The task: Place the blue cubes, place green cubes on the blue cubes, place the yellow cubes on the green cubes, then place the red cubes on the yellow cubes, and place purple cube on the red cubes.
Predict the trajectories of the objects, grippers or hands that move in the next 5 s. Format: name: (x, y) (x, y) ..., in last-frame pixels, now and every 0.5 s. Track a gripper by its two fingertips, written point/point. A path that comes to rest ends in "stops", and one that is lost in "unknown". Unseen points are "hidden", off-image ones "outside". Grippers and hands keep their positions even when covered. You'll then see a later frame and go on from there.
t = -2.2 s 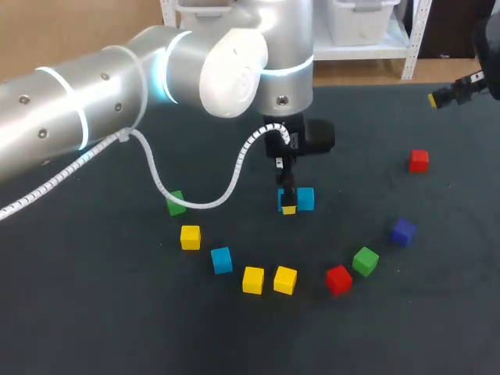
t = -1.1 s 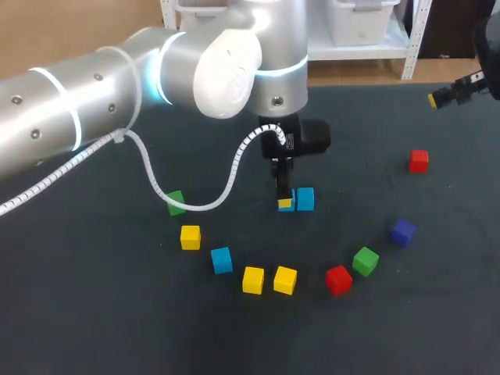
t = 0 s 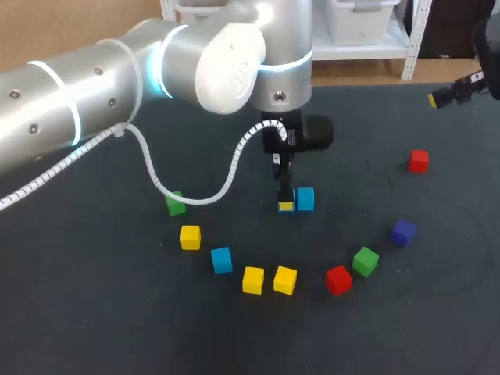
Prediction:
light blue cube: (222, 261) (222, 261) (222, 261) (222, 261) (222, 261) (222, 261) (222, 261) (220, 251) (229, 231) (248, 209) (262, 194)
robot's left gripper: (285, 177)/(286, 206) (271, 166)/(264, 197) (243, 179)/(239, 211) (224, 203)/(227, 239) (215, 224)/(222, 263) (224, 239)/(229, 276) (218, 246)/(224, 275) (217, 249)/(219, 261) (224, 211)/(223, 224) (245, 192)/(243, 204) (262, 186)/(260, 197)

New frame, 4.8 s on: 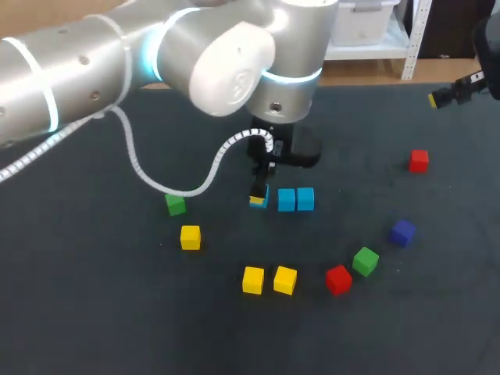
robot's left gripper: (259, 188)/(257, 199) (263, 185)/(262, 196) (266, 188)/(266, 198) (265, 189)/(266, 199) (265, 191)/(266, 201) (266, 193)/(266, 203) (266, 192)/(267, 202) (266, 190)/(266, 206) (262, 181)/(263, 210) (261, 188)/(262, 204) (262, 190)/(262, 202)

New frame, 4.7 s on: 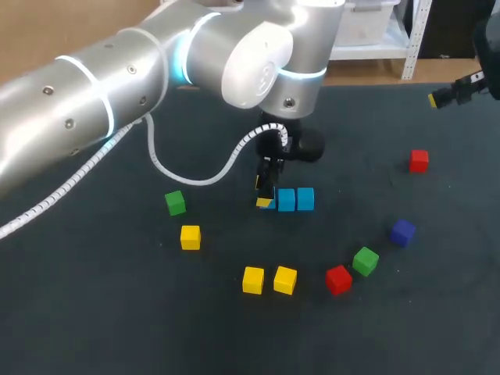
robot's left gripper: (262, 188)/(262, 203) (262, 190)/(262, 202) (262, 180)/(262, 208) (250, 165)/(248, 194) (267, 169)/(264, 200) (265, 175)/(264, 200) (265, 186)/(264, 197) (263, 190)/(262, 200) stops

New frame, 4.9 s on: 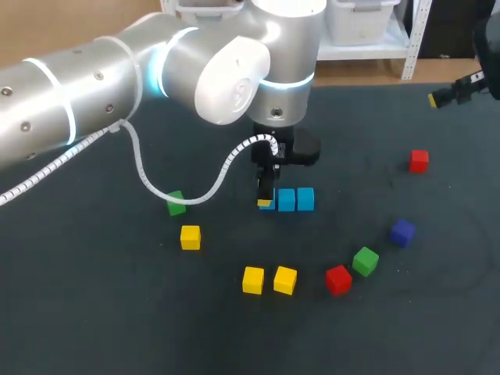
robot's left gripper: (264, 191)/(264, 202) (264, 189)/(263, 207) (261, 175)/(260, 207) (231, 164)/(236, 196) (196, 173)/(208, 206) (176, 175)/(190, 208) (163, 182)/(181, 214) (167, 179)/(188, 210) (213, 172)/(222, 207) (213, 174)/(221, 209) (175, 169)/(190, 202)

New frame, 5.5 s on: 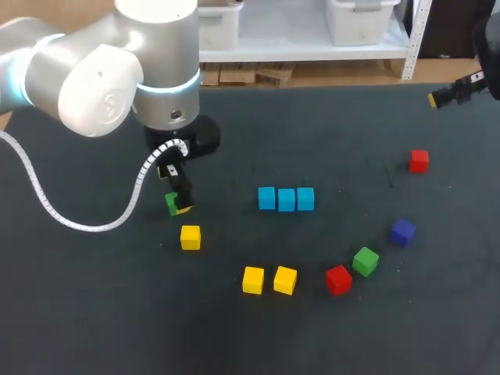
green cube: (176, 203) (176, 203) (176, 202) (177, 197) (185, 188) (194, 179) (210, 172) (231, 168) (246, 174) (262, 176) (273, 177)
robot's left gripper: (166, 176)/(181, 209) (170, 184)/(183, 214) (173, 194)/(178, 207) (173, 191)/(177, 202) (179, 181)/(183, 192) (191, 172)/(195, 184) (205, 164)/(208, 176) (231, 160)/(232, 172) (245, 173)/(243, 184) (265, 168)/(263, 179) (274, 172)/(274, 182)

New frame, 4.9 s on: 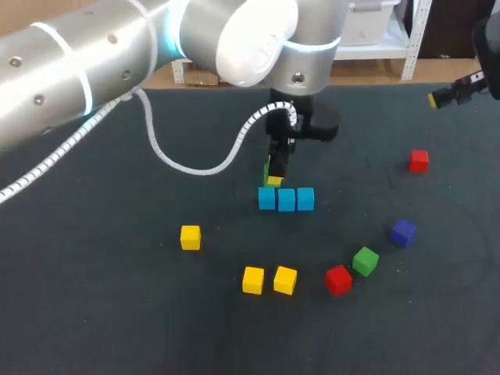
green cube: (273, 176) (273, 180) (273, 184) stops
robot's left gripper: (274, 169)/(274, 180) (274, 174)/(274, 184) (275, 177)/(275, 187) (275, 181)/(274, 191) (276, 180)/(276, 190) (275, 180)/(275, 191) (275, 175)/(275, 198) (263, 154)/(265, 185) (234, 141)/(238, 174) (196, 132)/(206, 167) (142, 109)/(163, 143)

